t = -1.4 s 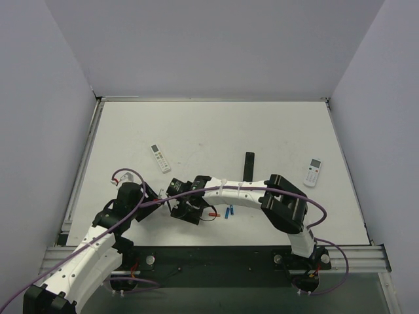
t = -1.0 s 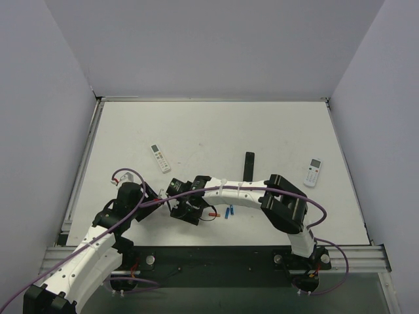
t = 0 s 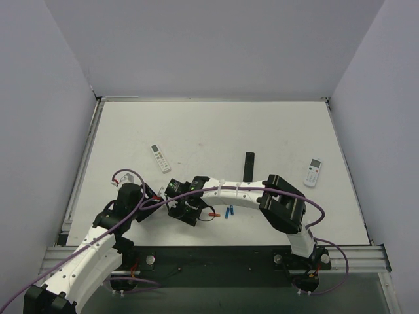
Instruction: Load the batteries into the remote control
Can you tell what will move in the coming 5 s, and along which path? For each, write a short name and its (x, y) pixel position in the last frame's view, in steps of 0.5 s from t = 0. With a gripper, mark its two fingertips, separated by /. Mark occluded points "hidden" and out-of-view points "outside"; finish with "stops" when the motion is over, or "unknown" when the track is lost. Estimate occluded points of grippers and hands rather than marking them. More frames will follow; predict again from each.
robot's left gripper: (151, 210)/(164, 201) (155, 207)/(166, 199) (158, 210)/(166, 205) (162, 209)/(166, 207) stops
robot's right gripper: (191, 223)/(195, 214) (194, 217)/(197, 209) (195, 217)/(199, 209) (196, 217)/(199, 208) (196, 217)/(199, 209) (196, 216)/(198, 208) (196, 217)/(197, 208) (197, 216)/(197, 207) (199, 213)/(199, 203) (198, 214)/(199, 205) (198, 216)/(199, 207)

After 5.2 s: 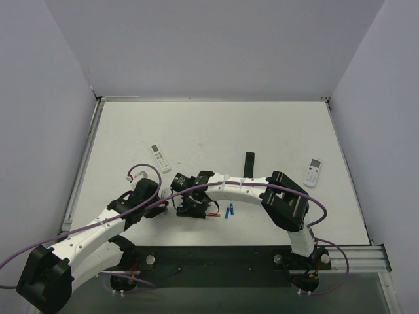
robot's right gripper: (198, 216)/(199, 207) (197, 217)/(198, 208) (197, 218)/(198, 207) (197, 220)/(198, 206) (193, 220)/(195, 203) (201, 213)/(207, 198) (206, 218)/(210, 205) (203, 221)/(205, 208) (203, 224)/(204, 210) (205, 225)/(207, 210) (208, 222)/(209, 214)

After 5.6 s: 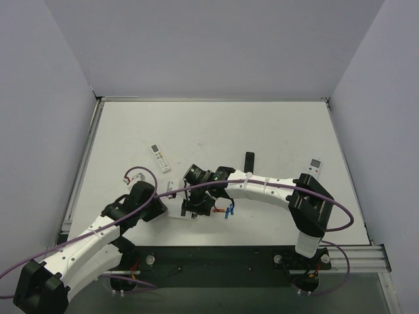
robot's right gripper: (199, 213)/(200, 204) (199, 218)/(200, 209) (198, 217)/(200, 208) (197, 218)/(198, 209) (197, 218)/(198, 209) (197, 218)/(198, 210) stops

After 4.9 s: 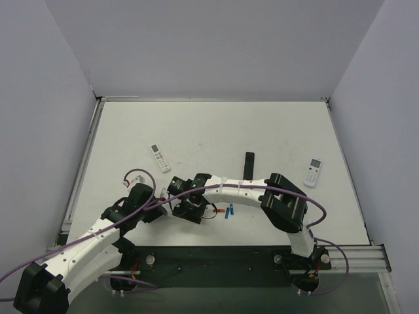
robot's right gripper: (195, 221)/(198, 213) (195, 221)/(197, 212) (195, 221)/(197, 213) (192, 223)/(197, 208) (195, 210)/(209, 201) (194, 214)/(202, 211) (194, 215)/(200, 213) stops

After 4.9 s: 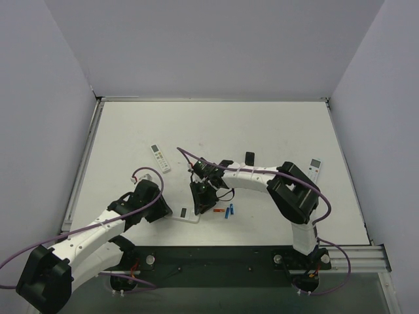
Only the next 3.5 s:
robot's left gripper: (164, 215)/(172, 211) (164, 215)/(171, 211) (164, 215)/(171, 211) (161, 216)/(171, 210) (154, 204)/(168, 196) (134, 189)/(154, 179) (77, 183)/(98, 170) (54, 189)/(76, 175)
robot's right gripper: (196, 215)/(198, 215) (196, 216)/(198, 215) (196, 216)/(198, 215) (192, 216)/(197, 214) (182, 198)/(196, 190) (234, 170)/(256, 169) (309, 155)/(333, 168) (319, 161)/(344, 175)

